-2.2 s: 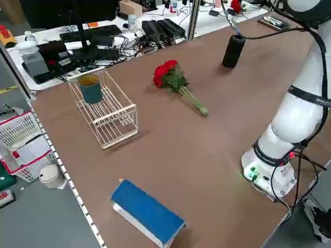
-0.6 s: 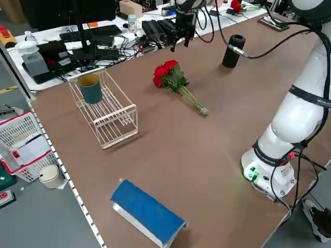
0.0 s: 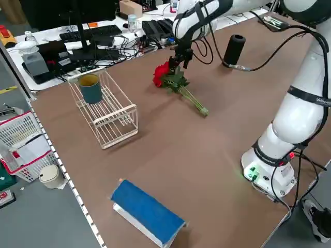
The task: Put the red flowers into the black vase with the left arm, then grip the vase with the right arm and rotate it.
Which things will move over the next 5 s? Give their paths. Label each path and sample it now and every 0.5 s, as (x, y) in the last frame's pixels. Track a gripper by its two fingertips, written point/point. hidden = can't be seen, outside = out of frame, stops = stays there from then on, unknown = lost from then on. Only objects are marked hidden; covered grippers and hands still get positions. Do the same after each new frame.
red flower bouquet: (176, 83) (176, 83) (176, 83) (176, 83) (174, 86) (175, 71) (176, 51) (182, 29) (196, 8) (221, 2) (230, 2)
left gripper: (172, 73)/(185, 68) (173, 83)/(186, 78) (175, 90)/(186, 85) (177, 96)/(186, 91) (179, 95)/(183, 92) (182, 78)/(185, 76) (185, 58)/(187, 56) (191, 36)/(193, 34) (204, 14)/(206, 12) (223, 6)/(226, 4) (231, 6)/(234, 3)

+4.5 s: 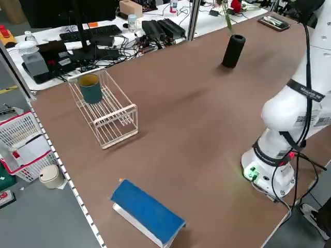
red flower bouquet: (221, 2) (230, 2) (239, 2) (245, 2) (244, 2) (244, 2) (243, 4) (242, 6) (241, 8) (242, 11) (244, 15)
left gripper: (223, 6)/(226, 4) (231, 6)/(234, 3) (239, 5)/(241, 3) (243, 6)/(245, 3) (242, 9)/(244, 6) (242, 11)/(243, 8) (241, 14)/(243, 11) (240, 17)/(242, 14) (240, 21)/(241, 17) (240, 24)/(242, 21) (241, 27)/(242, 24)

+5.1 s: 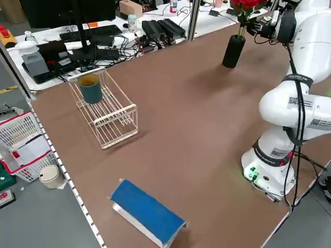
red flower bouquet: (244, 16) (243, 18) (242, 21) (241, 23) (240, 25) stops
left gripper: (241, 27)/(243, 24) (240, 31)/(242, 27) (240, 34)/(241, 31) (241, 36)/(242, 32) (244, 38)/(245, 31) (249, 39)/(250, 29) (260, 33)/(260, 23) (261, 14)/(261, 6) outside outside outside

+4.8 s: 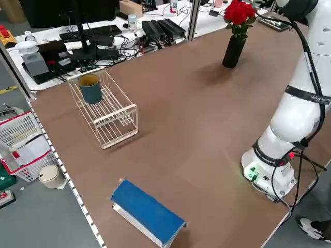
red flower bouquet: (239, 26) (239, 26) (240, 26) (240, 26) (240, 26) (240, 26) (241, 26) (243, 26) (245, 25) (249, 25) (253, 26)
black vase: (234, 51) (234, 51) (234, 51) (234, 51) (234, 51) (234, 51) (235, 50) (237, 49) (238, 48) (240, 46) (241, 44)
left gripper: outside outside outside (185, 14)/(196, 9) (189, 16)/(201, 11) (194, 16)/(206, 11) (198, 14)/(209, 10) (197, 12)/(209, 7) (196, 10)/(208, 5) (195, 9)/(207, 5) (193, 10)/(205, 5)
right gripper: outside outside outside (241, 28)/(251, 34) (238, 30)/(249, 35) (236, 32)/(248, 36) (235, 32)/(248, 37) (236, 31)/(249, 36) (238, 30)/(251, 35) (239, 29)/(252, 35) (241, 28)/(253, 35)

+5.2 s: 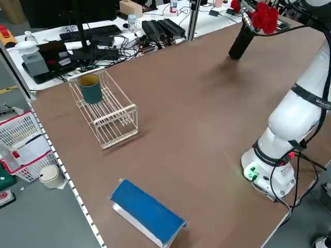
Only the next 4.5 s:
red flower bouquet: (255, 26) (255, 27) (255, 28) (254, 28) (254, 27) (251, 25) (250, 23) stops

